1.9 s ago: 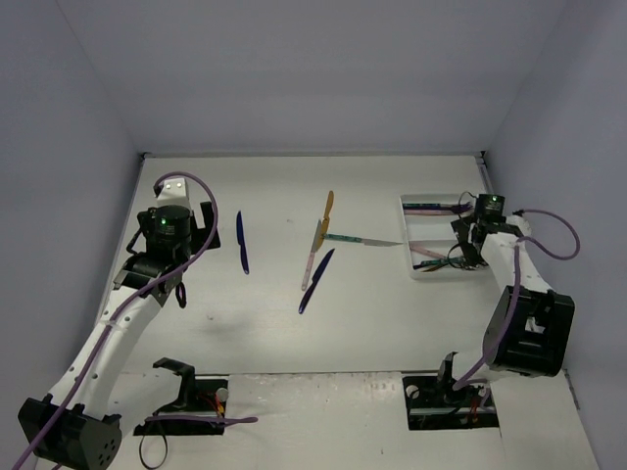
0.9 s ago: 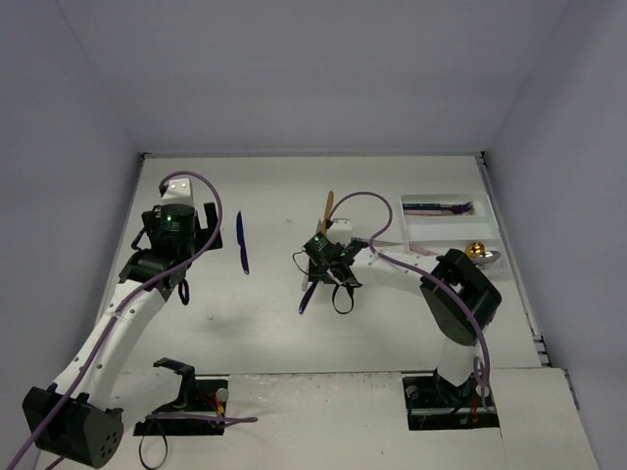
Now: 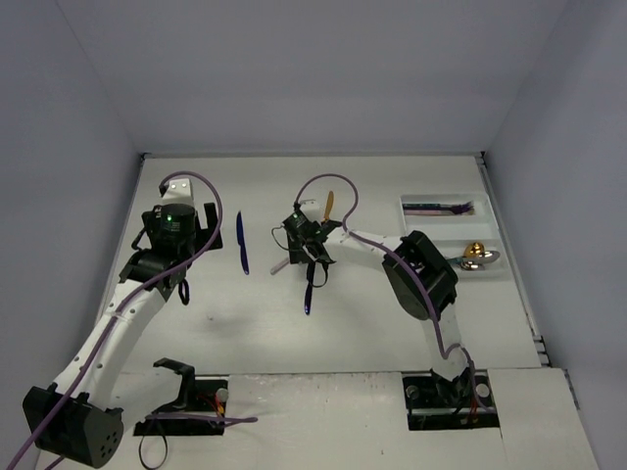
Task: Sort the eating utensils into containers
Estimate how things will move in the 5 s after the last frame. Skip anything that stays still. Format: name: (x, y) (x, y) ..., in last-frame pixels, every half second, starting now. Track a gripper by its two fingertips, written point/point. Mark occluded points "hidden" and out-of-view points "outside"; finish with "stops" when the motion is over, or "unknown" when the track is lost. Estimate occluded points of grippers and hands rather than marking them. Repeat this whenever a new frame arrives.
green-handled knife: hidden hidden (364, 240) (364, 246) (361, 261) (361, 269) (361, 269) (355, 264) (394, 226) (463, 220) (463, 227)
robot's right gripper: (301, 258)/(316, 256) (322, 251)/(337, 251) (347, 227)/(360, 231) (339, 235)/(348, 236) (333, 266)/(343, 266) (352, 265)/(366, 267) (360, 276)/(370, 277) (357, 271)/(358, 271) (395, 215)/(396, 215) (464, 221)/(465, 222) (455, 227)/(455, 228)

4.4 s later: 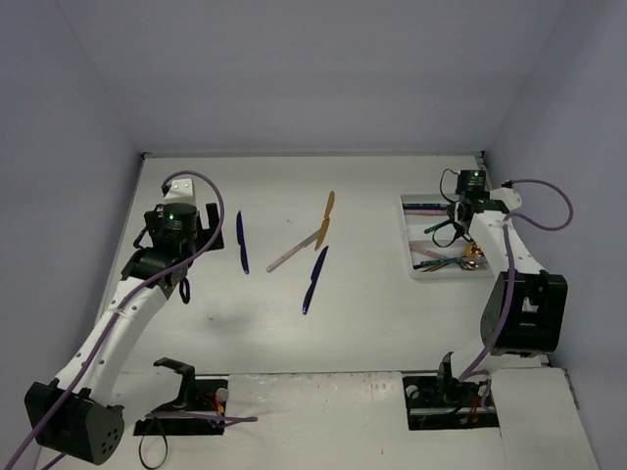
green-handled knife: (461, 217) (466, 226) (456, 229) (448, 231) stops
dark blue knife: (315, 280) (315, 280) (315, 280) (315, 280) (316, 279) (318, 276) (319, 274) (343, 265) (361, 252) (427, 225) (447, 223)
robot's right gripper: (455, 219)/(456, 220) (458, 227)/(458, 229) (448, 227)/(448, 228) (433, 212)/(437, 221) (347, 225)/(369, 231) (309, 284)/(327, 281) (322, 281)/(323, 280) (356, 267)/(358, 266) (365, 254)/(367, 254) (425, 225)/(426, 226) (447, 226)/(448, 227)

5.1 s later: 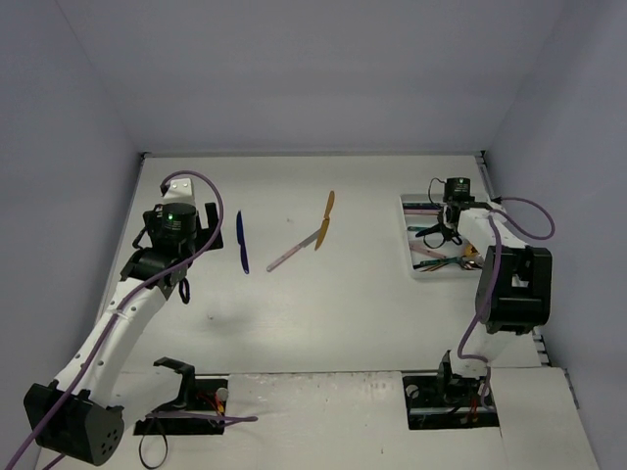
dark blue knife: (450, 223) (444, 229) (444, 238) (444, 238) (444, 238) (444, 238) hidden hidden (444, 238) stops
gold knife: (325, 221) (325, 221) (325, 221) (325, 221) (325, 221) (326, 224) (335, 243) (344, 261) (346, 266) stops
robot's right gripper: (446, 228)/(446, 230) (440, 230)/(440, 233) (406, 198)/(420, 213) (341, 208)/(359, 207) (322, 201)/(338, 196) (328, 203)/(342, 199) (353, 216)/(366, 214) (360, 249)/(374, 248) (352, 244)/(375, 240) (354, 252)/(375, 235) (342, 283)/(357, 262)

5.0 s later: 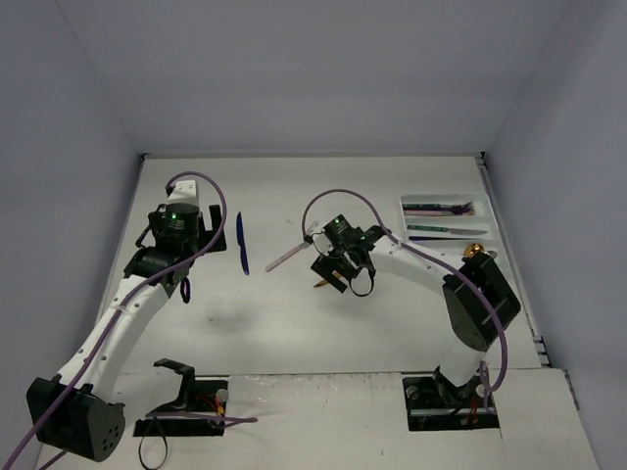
gold knife: (346, 266) (346, 266) (339, 262) (348, 250) (351, 247) (352, 243) (350, 240) (391, 224) (439, 210) (457, 216) (448, 229)
robot's right gripper: (341, 283)/(357, 261) (338, 285)/(352, 264) (330, 265)/(344, 248) (343, 244)/(359, 231) (353, 254)/(365, 245) (356, 251)/(362, 246) (354, 249)/(356, 248) (376, 212)/(377, 211) (438, 215)/(439, 216) (447, 220)/(447, 222) (440, 230)/(440, 232)

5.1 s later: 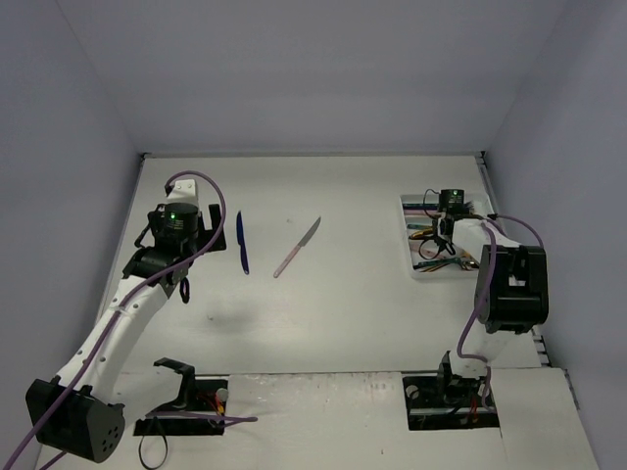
pink-handled knife: (297, 248) (297, 248) (297, 248) (300, 248) (310, 248) (317, 244) (323, 239) (375, 231) (445, 221) (449, 230) (450, 232)
robot's right gripper: (440, 230)/(440, 233) (425, 208)/(433, 225) (321, 215)/(345, 220) (292, 251)/(313, 250) (312, 261)/(324, 260) (319, 258)/(324, 258) (320, 248)/(321, 248) (397, 185)/(398, 185) (436, 215)/(437, 216) (441, 228)/(441, 229) (445, 227)/(447, 235)

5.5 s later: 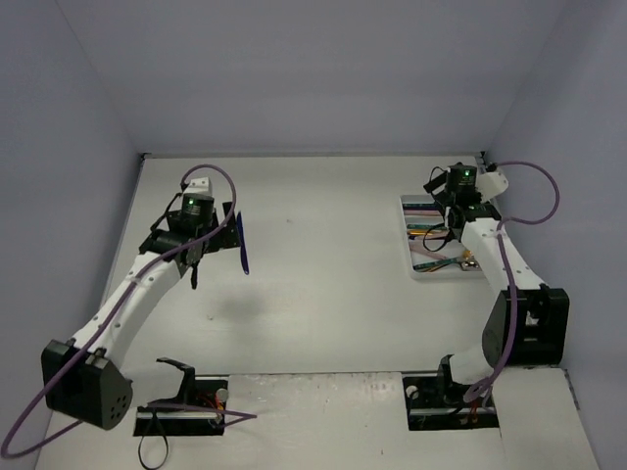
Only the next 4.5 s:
dark blue knife: (242, 243) (242, 243) (242, 243) (242, 243) (247, 237) (264, 219) (282, 207) (286, 210) (289, 213) (343, 201)
robot's left gripper: (199, 242)/(233, 236) (226, 254)/(255, 250) (237, 252)/(250, 250) (241, 248)/(249, 247) (246, 247)/(247, 247) (271, 217)/(272, 216) (285, 215)/(287, 215) (289, 217)/(291, 216) (273, 218)/(295, 213) (226, 211)/(262, 208)
robot's right gripper: (435, 190)/(452, 213) (411, 216)/(438, 233) (402, 230)/(429, 243) (397, 231)/(424, 243) (360, 238)/(387, 242) (290, 247)/(312, 241) (279, 236)/(295, 230) (289, 231)/(289, 231) (292, 233)/(293, 233) (344, 219)/(344, 219)

